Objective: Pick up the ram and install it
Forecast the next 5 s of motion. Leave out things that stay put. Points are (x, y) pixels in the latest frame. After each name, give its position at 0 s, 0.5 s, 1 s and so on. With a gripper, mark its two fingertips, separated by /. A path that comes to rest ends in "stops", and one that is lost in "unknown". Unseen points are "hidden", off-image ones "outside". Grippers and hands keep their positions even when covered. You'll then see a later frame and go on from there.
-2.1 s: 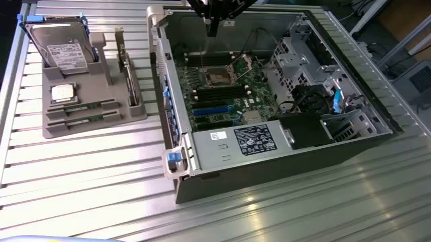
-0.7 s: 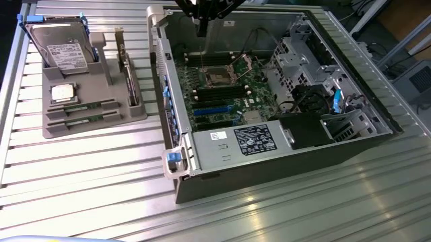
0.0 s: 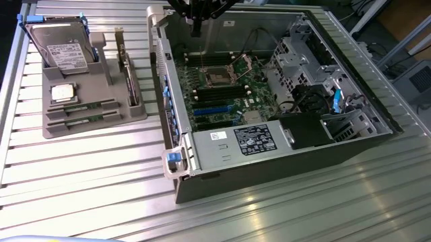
gripper: (197, 34)/(196, 34) (193, 34)/(193, 34) (189, 34)/(189, 34) (185, 34)/(184, 34) (179, 35)/(179, 35) (173, 35)/(173, 35) (169, 35)/(168, 35) (162, 35)/(161, 35) (157, 35)/(157, 35) (153, 35)/(153, 35) (148, 35)/(148, 35)

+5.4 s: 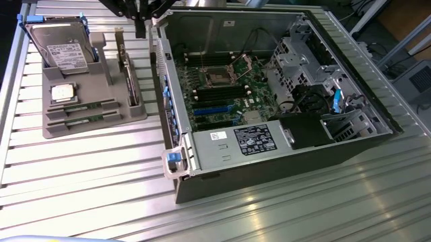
gripper: (144, 35)/(143, 35) (139, 35)/(139, 35) (135, 35)/(135, 35) (130, 35)/(129, 35) (124, 35)/(124, 35) (119, 36)/(119, 36) (114, 36)/(114, 36) (110, 36)/(110, 36) (106, 36)/(105, 36) (102, 36)/(102, 36) (96, 36)/(96, 36)

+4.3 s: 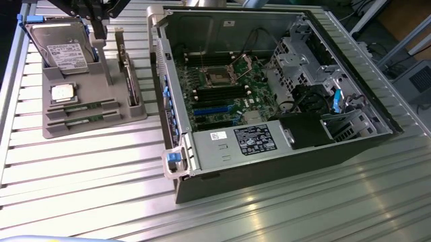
gripper: (104, 36)/(103, 36) (99, 36)/(98, 36) (93, 36)/(93, 36) (88, 36)/(88, 36) (83, 36)/(83, 36) (77, 36)/(77, 36) (71, 36)/(71, 36) (72, 38)/(71, 38) (72, 41)/(72, 41) (72, 44)/(72, 44) (72, 45)/(72, 45)

